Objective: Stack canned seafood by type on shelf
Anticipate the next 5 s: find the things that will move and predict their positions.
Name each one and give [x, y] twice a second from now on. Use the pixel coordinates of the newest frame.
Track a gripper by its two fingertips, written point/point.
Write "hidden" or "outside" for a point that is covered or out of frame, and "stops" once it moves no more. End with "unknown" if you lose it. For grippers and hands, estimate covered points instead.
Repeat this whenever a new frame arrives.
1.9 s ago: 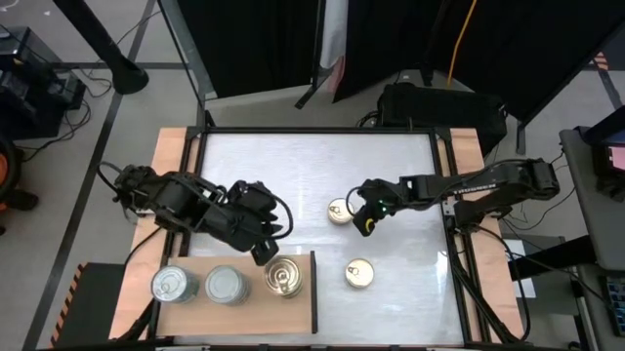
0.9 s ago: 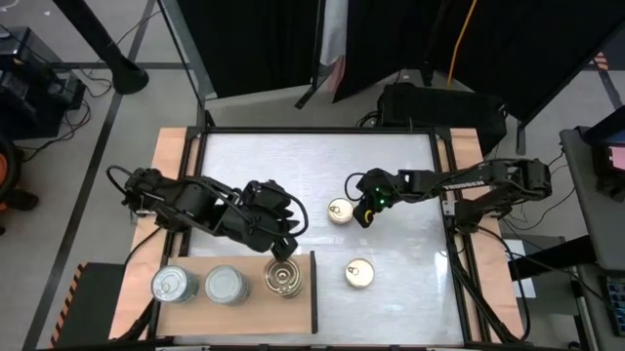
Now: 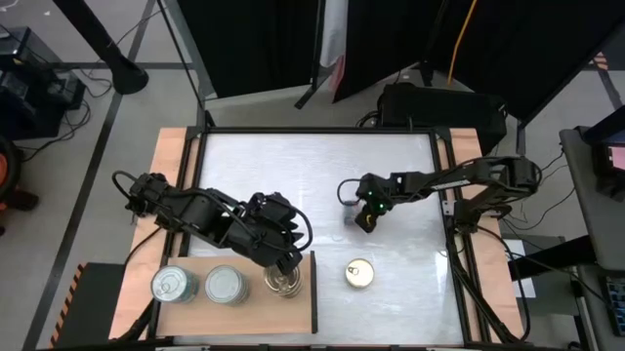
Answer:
gold-lid seafood can: [353, 214] [352, 214] hidden hidden hidden hidden hidden [326, 190] [327, 190] [320, 204] [283, 267]
robot's left gripper: [297, 227]/[303, 235] [294, 232]/[299, 240] [289, 220]/[294, 229] [274, 218]/[278, 226] [268, 218]/[273, 227] [272, 206]/[277, 216] [286, 181]/[295, 213] [307, 172]/[315, 199] [315, 178]/[322, 198] [314, 185]/[318, 200] [275, 258]/[267, 281]
robot's right gripper: [361, 216]/[361, 216] [371, 209]/[371, 209] [352, 215]/[364, 211] [339, 216]/[358, 207] [347, 217]/[357, 210] [353, 218]/[359, 210] [338, 193]/[338, 185] [336, 201]/[332, 189] [336, 201]/[332, 188] [343, 208]/[336, 194] [398, 218]/[375, 205]

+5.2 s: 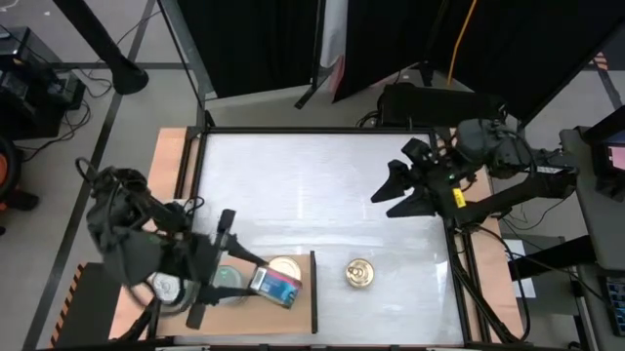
gold-lid seafood can: [275, 286] [277, 279] [279, 270] [280, 265] [279, 267] stops
robot's left gripper: [269, 264]/[263, 290] [271, 262]/[267, 283] [275, 251]/[270, 269] [280, 252]/[272, 270] [282, 253]/[271, 275] [283, 254]/[271, 278] [290, 251]/[278, 277] [289, 262]/[279, 280] [287, 258]/[279, 274] [289, 263]/[279, 279] [289, 266]/[276, 292]
robot's right gripper: [388, 217]/[372, 203] [376, 211]/[366, 198] [370, 204]/[363, 192] stops

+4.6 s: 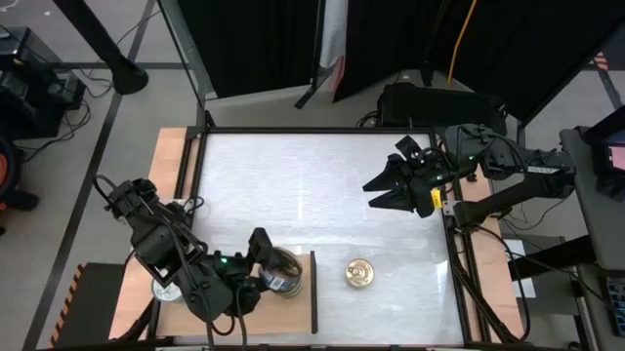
gold-lid seafood can: [359, 273] [359, 273] [359, 273] [359, 273] [359, 273] [357, 273] [371, 272] [381, 277] [382, 278] [378, 275] [373, 276]
robot's left gripper: [289, 264]/[278, 283] [289, 267]/[276, 293] [291, 267]/[277, 294] [256, 210]/[253, 242] [233, 229]/[232, 242] [236, 234]/[236, 245] [235, 234]/[235, 244] [231, 242]/[230, 252] stops
robot's right gripper: [369, 205]/[362, 191] [369, 205]/[363, 191] [369, 206]/[363, 191] [374, 249]/[381, 236] [374, 273]/[374, 273] [372, 273]/[373, 273] [381, 269]/[381, 269] [388, 259]/[388, 258] [386, 288]/[393, 266] [380, 286]/[387, 263] [378, 281]/[381, 271]

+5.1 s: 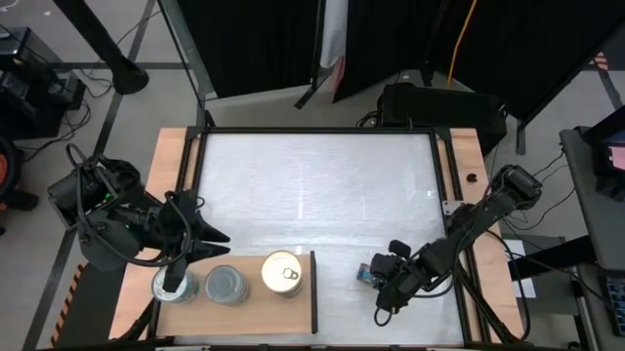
gold-lid seafood can: [371, 277] [362, 287] [346, 266] [318, 269] [290, 272] [283, 271] stops
robot's left gripper: [231, 240]/[231, 250] [232, 238]/[232, 248] [232, 236]/[232, 246] [234, 232]/[235, 241] [238, 226]/[239, 235] [239, 226]/[240, 235] [239, 230]/[240, 239] [239, 230]/[240, 239] [238, 230]/[239, 238] [238, 229]/[239, 238] [238, 219]/[238, 229]
robot's right gripper: [377, 284]/[379, 274] [372, 297]/[371, 282] [361, 281]/[354, 260] [330, 274]/[325, 251] [298, 282]/[295, 265] [297, 276]/[292, 263] [296, 278]/[290, 261] [296, 285]/[287, 261] [296, 288]/[287, 264] [295, 291]/[285, 257] [318, 270]/[309, 233]

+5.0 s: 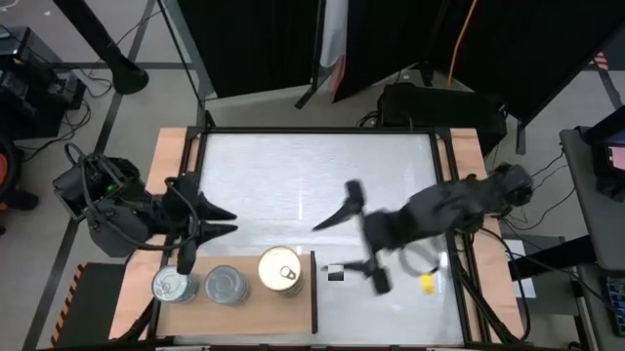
robot's left gripper: [238, 219]/[238, 229] [224, 164]/[226, 169] [219, 160]/[219, 160] [256, 210]/[256, 210] [240, 205]/[240, 205] [238, 209]/[238, 209] [235, 208]/[235, 208] [232, 211]/[232, 211] [238, 213]/[238, 213] [242, 211]/[242, 211] [244, 213]/[244, 213]
robot's right gripper: [318, 270]/[309, 233] [378, 195]/[378, 194] [383, 194]/[383, 194] [373, 213]/[373, 213] [374, 231]/[374, 231] [378, 233]/[378, 233] [376, 228]/[376, 228] stops

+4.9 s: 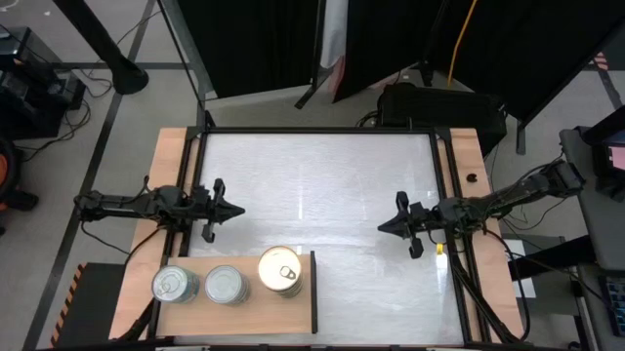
robot's right gripper: [377, 229]/[377, 229] [381, 222]/[381, 222] [391, 219]/[391, 219] [393, 217]/[393, 217] stops

